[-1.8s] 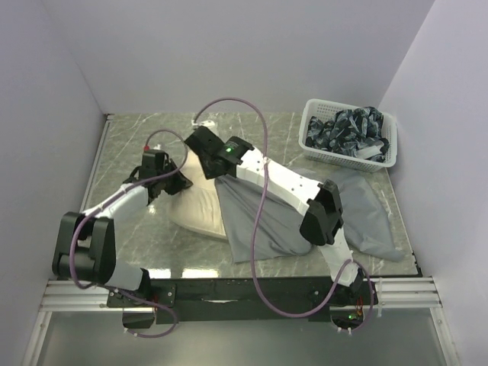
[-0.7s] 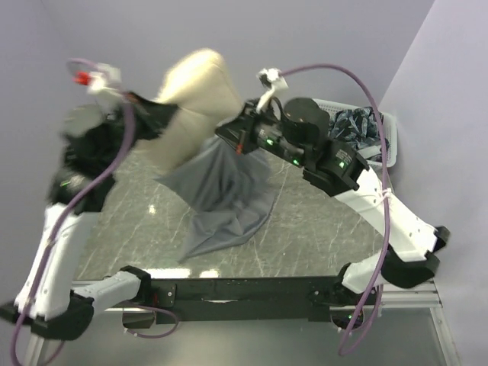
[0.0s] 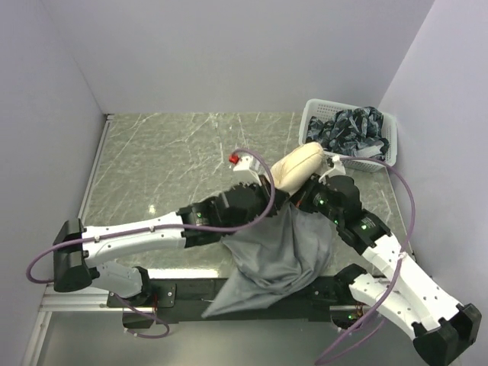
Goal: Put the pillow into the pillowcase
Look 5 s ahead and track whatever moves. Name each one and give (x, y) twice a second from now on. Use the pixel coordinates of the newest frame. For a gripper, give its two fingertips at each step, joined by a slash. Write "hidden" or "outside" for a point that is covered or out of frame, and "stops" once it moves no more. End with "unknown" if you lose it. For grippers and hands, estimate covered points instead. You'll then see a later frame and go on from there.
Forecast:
cream pillow: (286, 188) (199, 147) (226, 160) (246, 181) (252, 191) (252, 191) (252, 191) (248, 186) (234, 171) (233, 180) (243, 180)
grey pillowcase: (276, 255) (252, 224) (223, 159) (208, 134) (206, 136) (206, 137) (206, 137) (205, 139) (208, 152) (204, 157) (208, 158)
robot's left gripper: (289, 196)/(289, 196) (213, 134)/(213, 134) (228, 127)/(228, 127) (261, 213)/(271, 214) (236, 164)/(257, 163) (219, 159)/(239, 165) (219, 153)/(221, 154) (232, 167)/(232, 167) (254, 163)/(254, 163) (236, 154)/(236, 154) (234, 131)/(234, 131)
robot's right gripper: (286, 193)/(286, 193) (213, 151)/(213, 151) (203, 145)/(203, 145) (257, 232)/(263, 236) (272, 233)/(281, 240) (268, 231)/(279, 239) (265, 224)/(276, 233) (259, 213)/(260, 214) (250, 167)/(250, 167) (258, 189)/(273, 194) (281, 214)/(288, 220)

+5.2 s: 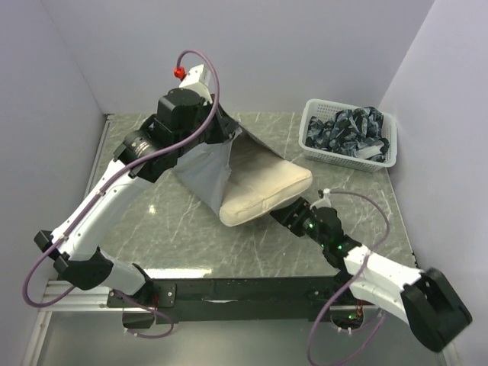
cream pillow: (249, 178) (251, 169) (251, 162) (251, 159) (251, 159) (251, 160) (238, 132) (236, 143) (176, 125) hidden hidden
grey pillowcase: (211, 158) (211, 154) (211, 153) (211, 153) (211, 153) (213, 153) (207, 140) (234, 132) (172, 110) (200, 101) (224, 129)
robot's left gripper: (238, 124)/(238, 124) (244, 114)/(244, 114) (247, 113)/(247, 113) (248, 112)/(248, 112) (249, 113)/(249, 113) (253, 116)/(253, 116) (207, 69)/(207, 69) (124, 24)/(124, 24) outside (68, 2)/(68, 2) outside
robot's right gripper: (271, 212)/(280, 219) (267, 189)/(274, 197) (263, 174)/(269, 183) (266, 169)/(271, 178) (269, 168)/(274, 176) (259, 178)/(265, 186) (264, 118)/(264, 118) (261, 57)/(261, 57) (238, 49)/(238, 49) (276, 0)/(276, 0) (260, 2)/(260, 2)

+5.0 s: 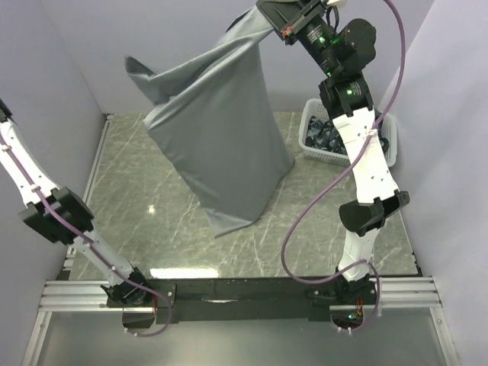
grey pillowcase: (221, 128) (263, 144) (270, 178) (259, 186) (270, 193) (257, 184) (217, 165) (209, 172) (209, 172) (196, 166) (192, 166)
robot's left gripper: outside (122, 49)/(123, 36) (197, 132)/(212, 123) (188, 193)/(206, 180) (209, 198)/(226, 191) (243, 198)/(243, 198) (183, 120)/(183, 120) (178, 129)/(198, 127) (224, 171)/(245, 172) (166, 178)/(176, 170) (205, 183)/(226, 182)
robot's right gripper: (259, 1)/(259, 1) (276, 28)/(276, 28) (264, 53)/(264, 53) (305, 51)/(305, 51) (302, 55)/(302, 55) (298, 66)/(298, 66) (258, 152)/(258, 152) (257, 183)/(280, 183) (280, 178)/(299, 186) (238, 228)/(238, 228) (270, 179)/(282, 184)

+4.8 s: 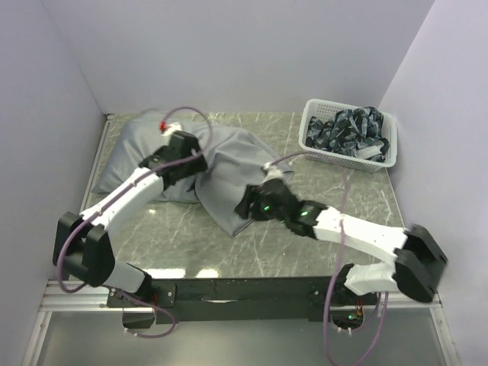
robot's left gripper: (182, 171)/(203, 164) (223, 213)/(242, 219) (225, 219)/(240, 225) (212, 227)/(212, 227) (198, 234)/(198, 234) (200, 235)/(200, 235) (201, 236)/(201, 236) (200, 236)/(200, 236) (201, 237)/(201, 237) (203, 239)/(203, 239) (243, 259)/(243, 259)
robot's right gripper: (237, 209)/(251, 209) (283, 178)/(294, 183) (279, 181)/(290, 185) (278, 178)/(289, 183) (273, 184)/(282, 187) (272, 182)/(281, 186) (268, 182)/(275, 189) (267, 176)/(272, 183) (267, 177)/(271, 184) (278, 175)/(278, 175) (334, 156)/(334, 156)

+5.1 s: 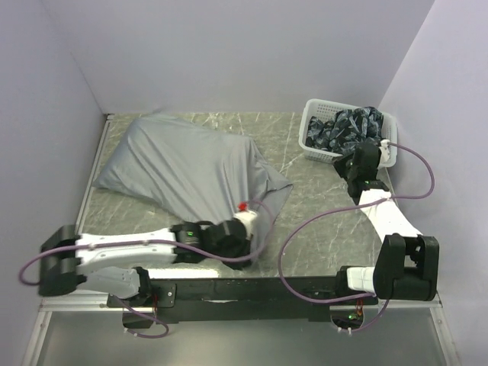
grey pillowcase: (197, 175) (204, 187) (204, 190) (206, 193) (222, 196) (227, 199) (227, 200) (229, 203) (204, 195) (184, 190) (182, 190)
robot's left gripper: (251, 265)/(251, 265) (250, 285)/(250, 285) (241, 297)/(241, 297) (242, 297)/(242, 297) (269, 293)/(269, 293) (261, 285)/(280, 296) (178, 160)/(195, 147) (195, 174)/(195, 174) (176, 169)/(176, 169) (160, 153)/(174, 145) (209, 209)/(222, 207)
robot's right gripper: (335, 159)/(335, 159) (289, 176)/(295, 179) (280, 196)/(289, 198) (283, 203)/(285, 203) (316, 173)/(316, 173) (327, 169)/(337, 172) (265, 167)/(286, 171) (250, 190)/(264, 193) (225, 182)/(228, 183) (220, 174)/(234, 176) (263, 194)/(274, 194)

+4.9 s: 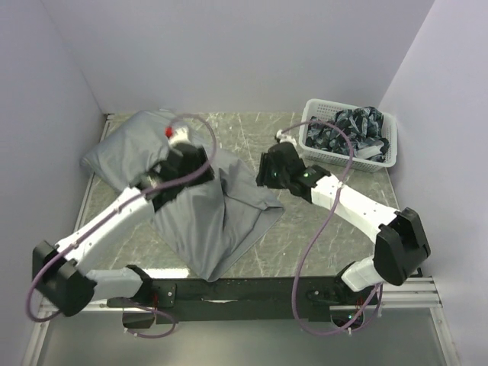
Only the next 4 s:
grey pillowcase: (182, 190) (182, 190) (183, 190) (185, 187) (191, 190) (196, 193) (201, 195) stops
robot's left gripper: (197, 175)/(212, 171) (205, 255)/(221, 256) (200, 273)/(214, 275) (208, 282)/(208, 282) (217, 289)/(217, 289) (239, 295)/(249, 300) (241, 268)/(263, 276) (222, 213)/(249, 213) (228, 209)/(254, 209)
robot's right gripper: (258, 179)/(270, 180) (263, 202)/(274, 201) (261, 206)/(268, 205) (280, 186)/(280, 186) (296, 181)/(296, 181) (302, 182)/(305, 183) (295, 164)/(318, 171) (291, 180)/(312, 187) (293, 184)/(313, 191)

